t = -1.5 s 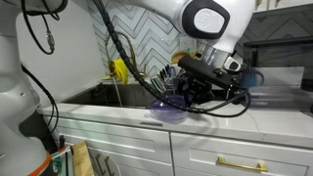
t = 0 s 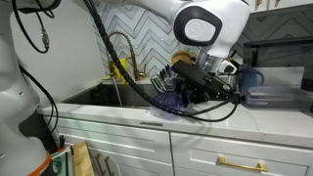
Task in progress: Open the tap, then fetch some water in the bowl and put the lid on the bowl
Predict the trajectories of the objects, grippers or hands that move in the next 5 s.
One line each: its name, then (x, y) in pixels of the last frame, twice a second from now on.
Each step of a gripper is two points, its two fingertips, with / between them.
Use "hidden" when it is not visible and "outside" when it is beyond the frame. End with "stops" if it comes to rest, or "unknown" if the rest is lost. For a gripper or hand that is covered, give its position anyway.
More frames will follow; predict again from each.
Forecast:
gripper: (185, 107)/(184, 107) (185, 106)/(184, 105) (183, 106)/(182, 105) (182, 105)/(181, 104) (184, 105)/(183, 104) (181, 108)/(179, 107) (181, 109)/(180, 108) (180, 108)/(179, 107) (181, 108)/(180, 107) (187, 109)/(179, 102) (194, 105)/(176, 93)

